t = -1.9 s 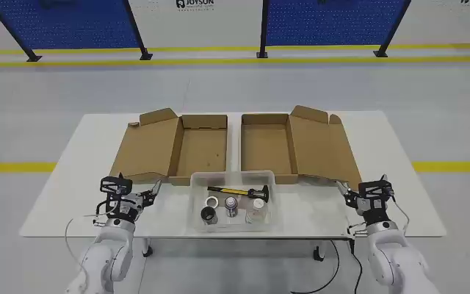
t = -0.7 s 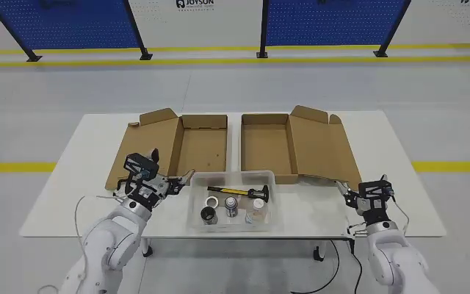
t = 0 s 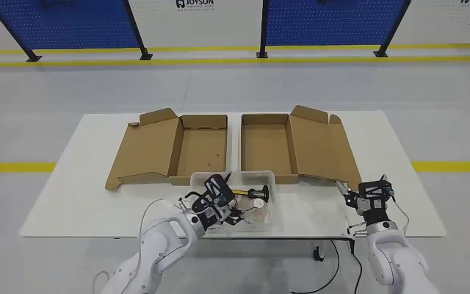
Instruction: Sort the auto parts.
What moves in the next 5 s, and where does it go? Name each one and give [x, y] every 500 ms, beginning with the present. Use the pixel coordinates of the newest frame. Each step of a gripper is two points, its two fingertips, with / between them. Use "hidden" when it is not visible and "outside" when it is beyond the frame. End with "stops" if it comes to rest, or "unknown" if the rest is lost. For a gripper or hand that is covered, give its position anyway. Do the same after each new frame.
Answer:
clear plastic bottle with white cap: [256, 212] [256, 212] [256, 212] [256, 212] [256, 212] [263, 207] [266, 204] stops
robot's left gripper: [227, 171]/[257, 212] [246, 184]/[272, 226] [252, 184]/[277, 224] [244, 185]/[269, 223] [248, 189]/[272, 228] [255, 194]/[269, 216] [259, 196]/[266, 208] [249, 184]/[272, 222] [253, 181]/[277, 216] [254, 180]/[277, 215] [261, 182]/[280, 213]

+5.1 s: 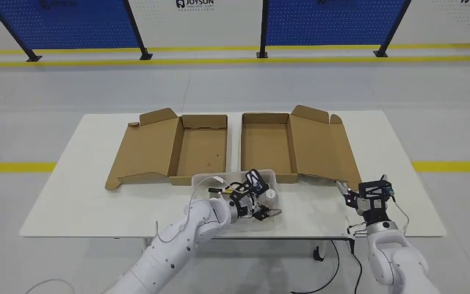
clear plastic bottle with white cap: [265, 204] [266, 204] [270, 199] [261, 186] [239, 184] [219, 172] [205, 157] [196, 148] [192, 134] [192, 135] [192, 145]
robot's left gripper: [260, 182]/[281, 214] [265, 185]/[282, 213] [269, 186]/[282, 207] [260, 171]/[275, 191] [237, 166]/[252, 189] [218, 161]/[236, 181] [191, 136]/[215, 148] [182, 133]/[206, 142] [180, 121]/[206, 128] [182, 126]/[204, 129] [180, 135]/[201, 137]

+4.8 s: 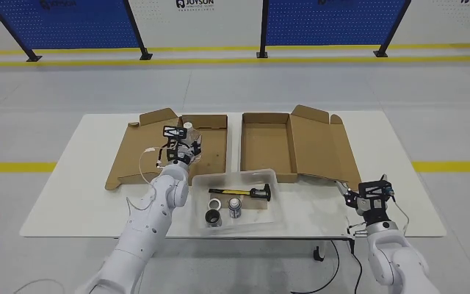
clear plastic bottle with white cap: [192, 142] [190, 148] [189, 152] stops
robot's left gripper: [180, 133]/[202, 136] [178, 138]/[199, 141] [168, 135]/[205, 140] [172, 124]/[212, 138] [206, 148]/[237, 178] [224, 174]/[247, 210] [223, 178]/[250, 207] [227, 187]/[250, 213] [231, 192]/[249, 214] [235, 197]/[248, 212] [236, 196]/[246, 208]

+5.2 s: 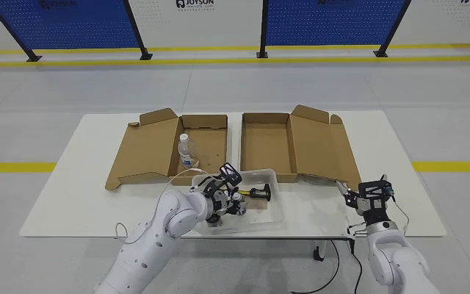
small spray can: [239, 204] [238, 202] [237, 201] [230, 189] [212, 169] [195, 160] [186, 161] [183, 162] [183, 166] stops
robot's left gripper: [236, 192]/[247, 204] [235, 185]/[245, 198] [236, 188]/[245, 202] [231, 180]/[241, 193] [206, 154]/[219, 163] [188, 149]/[202, 157] [179, 151]/[193, 158] [177, 151]/[191, 158] [177, 155]/[191, 161] [177, 156]/[193, 164] [172, 150]/[194, 161]

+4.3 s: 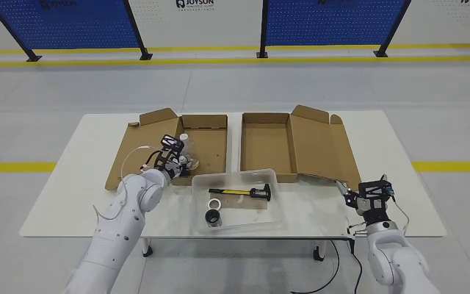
robot's left gripper: [178, 157]/[192, 163] [173, 154]/[193, 164] [177, 146]/[200, 159] [199, 170]/[218, 204] [207, 177]/[221, 212] [208, 184]/[218, 213] [207, 187]/[216, 216] [206, 192]/[214, 219] [209, 198]/[214, 217] [212, 203]/[215, 213] [216, 205]/[216, 207]

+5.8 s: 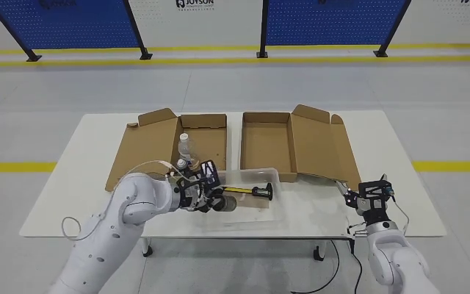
jar with black lid: [224, 204] [224, 209] [219, 175] [211, 157] [209, 156] [209, 158] [211, 161] [214, 164] stops
robot's left gripper: [221, 196]/[222, 197] [221, 201]/[221, 202] [214, 168]/[215, 169] [206, 149]/[207, 149] [200, 148]/[201, 148] [204, 153]/[205, 154] [208, 158]/[209, 159] [211, 161]/[212, 162] [204, 151]/[217, 161] [187, 127]/[223, 144] [165, 133]/[208, 146]

